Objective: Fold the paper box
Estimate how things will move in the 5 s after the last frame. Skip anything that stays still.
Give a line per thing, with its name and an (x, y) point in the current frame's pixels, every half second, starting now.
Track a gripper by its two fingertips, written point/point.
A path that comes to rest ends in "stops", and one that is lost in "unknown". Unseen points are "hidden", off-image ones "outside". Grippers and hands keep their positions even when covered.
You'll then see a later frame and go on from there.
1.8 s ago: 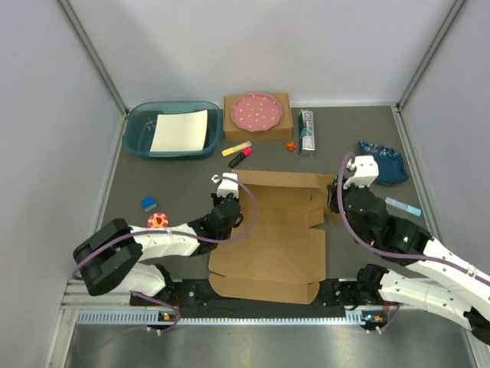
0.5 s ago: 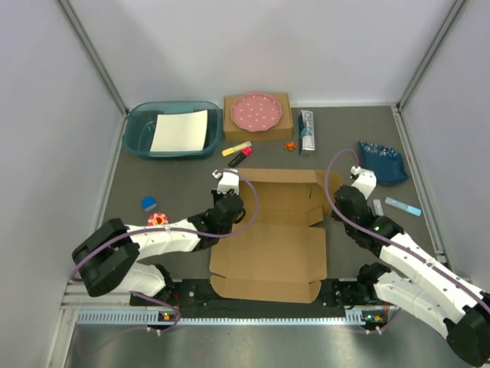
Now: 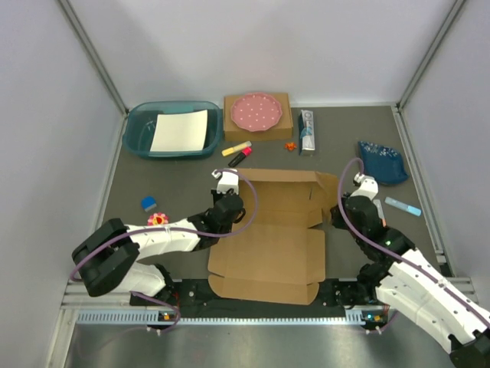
robot's right gripper: (333, 209)/(333, 209) (323, 210)/(323, 210) (306, 209)/(308, 209) (302, 210)/(317, 210) (326, 192)/(339, 192) (341, 192)/(347, 194) (317, 190)/(326, 191) (313, 197)/(323, 197) (313, 206)/(323, 205) (305, 206)/(322, 205) (297, 204)/(314, 202)

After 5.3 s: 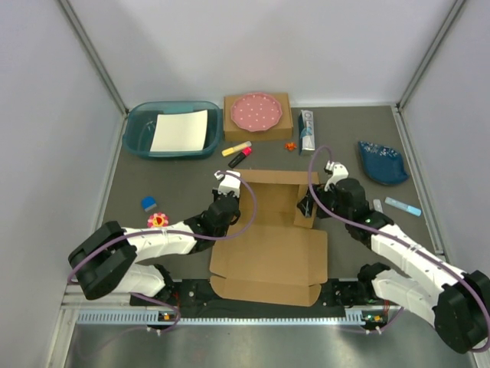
robot's right gripper: (299, 203)/(316, 201) (304, 200)/(317, 198) (305, 202)/(316, 200) (316, 200)/(316, 200) (313, 198)/(317, 198) (315, 197)/(315, 197) (316, 202)/(316, 202) (314, 203)/(326, 203) (320, 197)/(320, 197) stops

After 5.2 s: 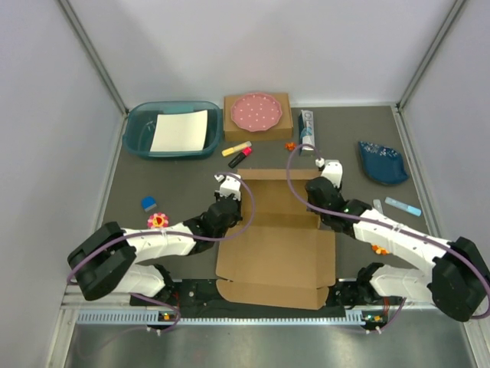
brown cardboard box: (277, 238) (271, 240) (270, 236) (270, 231) (273, 228) (275, 231) (283, 238) (283, 238) stops
robot's left gripper: (239, 198)/(239, 198) (235, 196)/(235, 196) (231, 195)/(231, 195) (234, 191)/(234, 191) (235, 187)/(235, 187) (231, 191)/(244, 194) (235, 203)/(247, 210) (217, 193)/(236, 199) (235, 188)/(249, 190) (238, 189)/(249, 191) (241, 191)/(250, 193)
robot's right gripper: (313, 198)/(326, 198) (300, 200)/(326, 197) (301, 204)/(325, 197) (313, 175)/(335, 179) (300, 174)/(319, 177) (301, 175)/(319, 178) (302, 174)/(321, 177) (303, 176)/(322, 179) (304, 181)/(323, 183) (305, 182)/(324, 183) (309, 184)/(327, 186)

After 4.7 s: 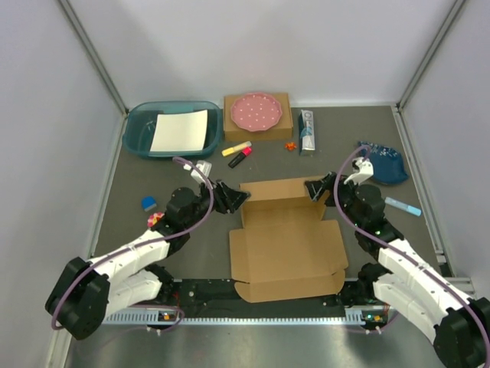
robot's left gripper: (240, 192)/(249, 194) (242, 189)/(251, 191) (246, 183)/(253, 184) (246, 182)/(253, 183) (247, 181)/(254, 182) (246, 181)/(253, 181) (233, 181)/(247, 182) (225, 162)/(246, 160) (181, 193)/(200, 186) (175, 209)/(194, 201) (175, 209)/(194, 201)
robot's right gripper: (307, 183)/(325, 184) (311, 186)/(328, 187) (316, 187)/(331, 190) (321, 187)/(331, 193) (324, 193)/(330, 197) (318, 194)/(331, 202) (324, 190)/(346, 198) (323, 174)/(351, 173) (282, 198)/(302, 177) (276, 201)/(288, 180) (275, 201)/(281, 184)

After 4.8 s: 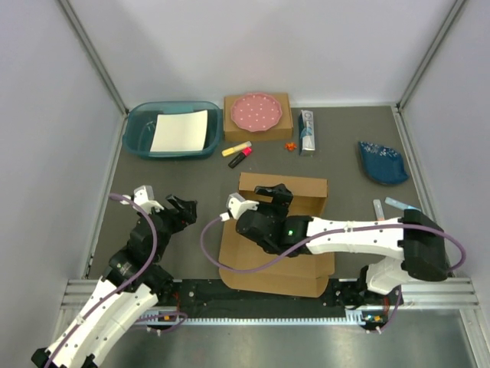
brown cardboard box: (279, 235) (279, 235) (278, 232) (268, 184) (273, 154) (285, 162) (269, 161) (245, 162) (226, 165) stops
robot's left gripper: (175, 209)/(194, 201) (175, 209)/(193, 201) (172, 208)/(192, 200) (149, 177)/(171, 167) (144, 175)/(166, 166) (167, 177)/(186, 176) (191, 185)/(209, 186) (183, 186)/(202, 187) (188, 189)/(207, 189) (187, 186)/(207, 187) (187, 193)/(207, 195)
robot's right gripper: (273, 204)/(282, 184) (282, 187)/(285, 182) (286, 183)/(286, 183) (324, 148)/(324, 148) (330, 185)/(330, 185) (319, 222)/(319, 222) (300, 222)/(300, 222) (261, 213)/(261, 214) (252, 203)/(265, 220) (319, 145)/(341, 161) (301, 139)/(326, 142)

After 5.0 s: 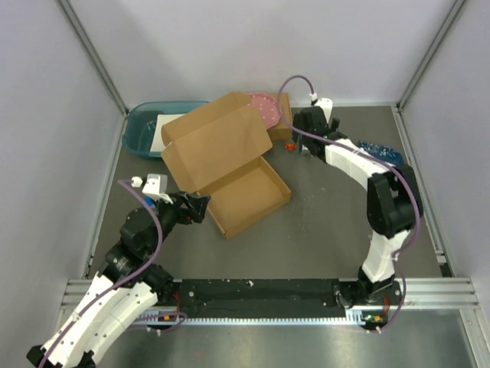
silver and blue toothpaste carton: (307, 133) (307, 133) (308, 136) (292, 136) (267, 160) (252, 182) (245, 191) (239, 197) (236, 202) stops
robot's left gripper: (188, 193)/(208, 195) (193, 196)/(213, 198) (193, 197)/(213, 199) (190, 197)/(210, 200) (191, 200)/(210, 201) (185, 203)/(204, 202) (182, 205)/(201, 203) stops
robot's right gripper: (299, 136)/(324, 139) (298, 133)/(322, 134) (301, 144)/(315, 146) (313, 151)/(322, 152) (269, 179)/(278, 179) (245, 194)/(254, 196) (248, 200)/(257, 203) (228, 190)/(247, 196) (277, 177)/(300, 172) (266, 174)/(286, 167) (283, 194)/(289, 193)

